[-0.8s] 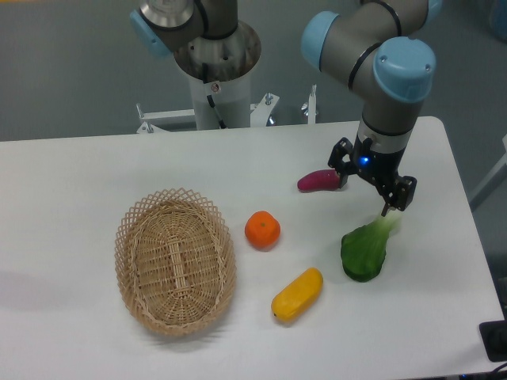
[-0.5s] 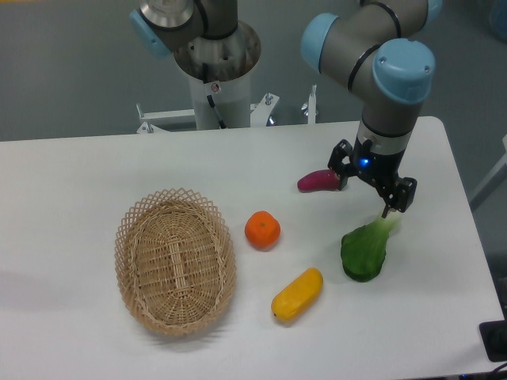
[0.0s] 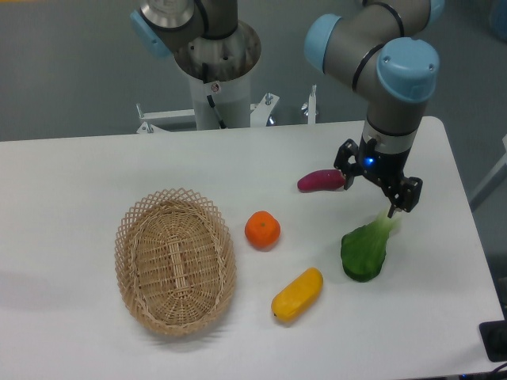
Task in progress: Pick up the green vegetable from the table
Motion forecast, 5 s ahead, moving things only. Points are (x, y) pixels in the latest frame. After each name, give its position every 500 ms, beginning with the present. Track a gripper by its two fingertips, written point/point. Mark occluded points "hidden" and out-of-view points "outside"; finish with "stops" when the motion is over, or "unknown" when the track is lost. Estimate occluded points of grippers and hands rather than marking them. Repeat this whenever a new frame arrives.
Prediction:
green bok choy: (367, 248) (367, 248) (367, 248) (367, 248) (367, 248) (367, 248) (367, 248) (372, 250) (347, 258) (322, 266) (303, 272)
gripper: (390, 213)/(350, 188) (405, 209)/(368, 181) (421, 200)/(385, 173) (418, 213)/(383, 186) (407, 227)/(373, 202) (403, 232)/(370, 207) (396, 230)/(365, 206) (395, 226)/(383, 217) (405, 225)/(395, 218) (379, 231)/(368, 225) (317, 244)/(304, 238)

